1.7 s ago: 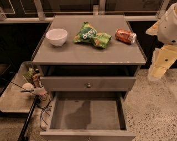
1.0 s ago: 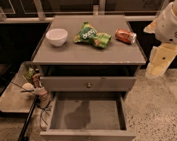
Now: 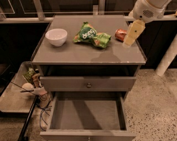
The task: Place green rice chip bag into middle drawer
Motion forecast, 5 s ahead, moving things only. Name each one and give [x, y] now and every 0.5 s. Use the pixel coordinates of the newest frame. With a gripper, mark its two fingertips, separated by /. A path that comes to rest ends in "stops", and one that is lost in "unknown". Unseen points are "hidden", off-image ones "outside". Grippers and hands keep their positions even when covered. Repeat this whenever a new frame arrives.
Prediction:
robot gripper: [126, 46]/[129, 15] [127, 52]/[129, 19] [123, 53]/[126, 19] [116, 51]/[121, 17] [110, 50]/[115, 16] [102, 48]/[106, 17] [97, 48]/[101, 19] [94, 49]/[99, 22] [93, 51]/[97, 26] [92, 51]/[95, 30] [92, 46]/[94, 32]

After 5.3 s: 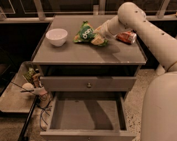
green rice chip bag: [91, 35] [95, 36] [98, 38] [102, 41] [106, 47] [111, 53] [113, 68] [110, 75] [103, 91] [100, 96] [96, 101]
robot gripper: [92, 42]/[94, 32] [97, 43]/[97, 33] [101, 44]/[101, 34] [105, 46]/[105, 37] [110, 52]/[110, 43] [115, 59]/[114, 48] [119, 74]/[118, 64] [115, 82]/[115, 71] [109, 98]/[109, 88] [104, 103]/[105, 94] [100, 108]/[101, 99]

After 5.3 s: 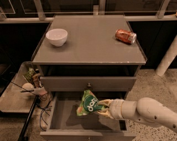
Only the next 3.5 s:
green rice chip bag: [94, 104] [92, 105] [91, 107] [89, 107] [88, 108] stops
robot gripper: [97, 111]/[98, 103] [96, 111]/[96, 104] [94, 112]/[95, 105] [93, 112]/[93, 105] [91, 113]/[92, 106] [90, 113]/[91, 107] stops

